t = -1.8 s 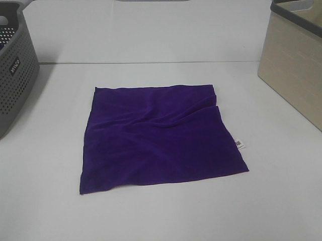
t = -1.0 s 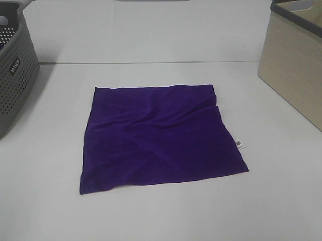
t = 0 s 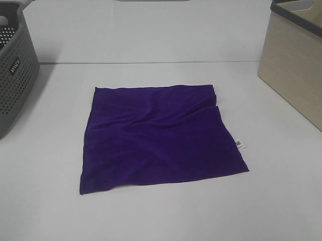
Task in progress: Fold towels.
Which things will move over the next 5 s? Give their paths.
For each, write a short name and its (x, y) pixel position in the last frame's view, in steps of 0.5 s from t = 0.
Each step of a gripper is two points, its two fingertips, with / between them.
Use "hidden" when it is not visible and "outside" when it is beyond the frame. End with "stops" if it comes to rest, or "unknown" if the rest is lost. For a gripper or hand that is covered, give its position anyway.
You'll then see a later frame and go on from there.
left gripper: outside outside outside outside outside (53, 156)/(15, 169) (60, 160)/(23, 175) (78, 180)/(41, 191) (82, 178)/(45, 189) (83, 178)/(46, 189) (102, 173)/(64, 183)
right gripper: outside outside outside outside (273, 107)/(313, 109) (247, 115)/(276, 124) (234, 120)/(256, 133) (233, 134)/(255, 147) (235, 148)/(260, 155) (231, 144)/(253, 158) (225, 142)/(248, 159)

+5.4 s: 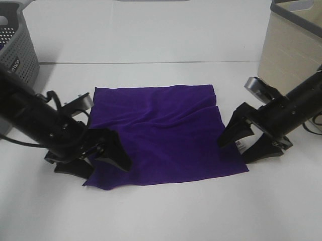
purple towel: (160, 137) (163, 133) (161, 123) (159, 112) (158, 106) (157, 110) (156, 115) (156, 115) (156, 115) (161, 115) (163, 116)
left gripper: (129, 167)/(91, 175) (133, 172)/(124, 173) (124, 143)/(118, 144) (114, 113)/(109, 114) (114, 95)/(109, 96) (119, 102)/(108, 101) (114, 111)/(92, 109) (94, 111)/(67, 112) (94, 108)/(67, 116) (124, 110)/(97, 116) (127, 116)/(114, 118)
right gripper: (220, 143)/(244, 159) (215, 158)/(220, 161) (212, 126)/(216, 128) (208, 91)/(213, 92) (203, 75)/(208, 76) (199, 86)/(212, 85) (201, 91)/(227, 89) (209, 73)/(245, 74) (216, 62)/(256, 64) (218, 60)/(259, 62) (223, 50)/(264, 52)

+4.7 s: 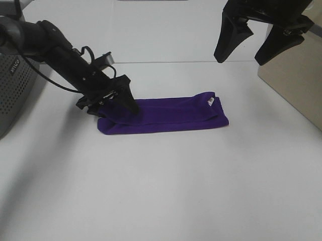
purple towel: (164, 115) (163, 116) (150, 113) (170, 116) (179, 115) stops
left gripper: (137, 112)/(108, 115) (123, 118)/(116, 120) (124, 95)/(119, 96) (161, 100)/(157, 101) (200, 101)/(178, 100) (160, 76)/(136, 72) (64, 27)/(29, 21) outside outside outside outside
right gripper: (219, 60)/(260, 63) (225, 44)/(267, 47) (239, 14)/(284, 19) (242, 10)/(286, 14) (242, 10)/(287, 14) (246, 13)/(291, 14) outside outside outside outside outside

